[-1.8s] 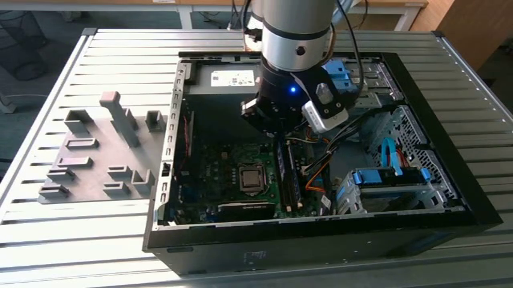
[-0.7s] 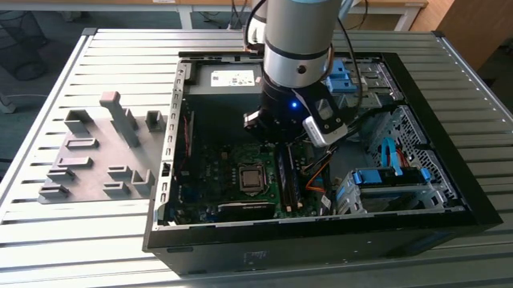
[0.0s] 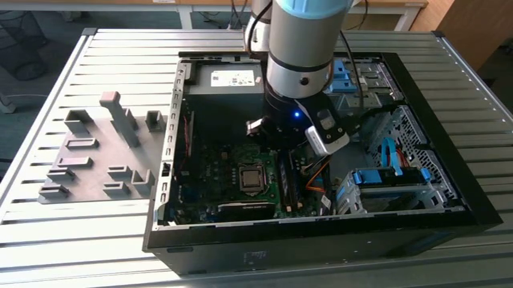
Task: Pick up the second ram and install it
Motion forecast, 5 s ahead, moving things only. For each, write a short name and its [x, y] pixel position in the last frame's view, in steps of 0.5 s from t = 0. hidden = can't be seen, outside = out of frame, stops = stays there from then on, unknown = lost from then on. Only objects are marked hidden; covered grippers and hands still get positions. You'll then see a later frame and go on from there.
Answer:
dark RAM stick: [283, 169] [284, 172] [285, 176] [285, 178] stops

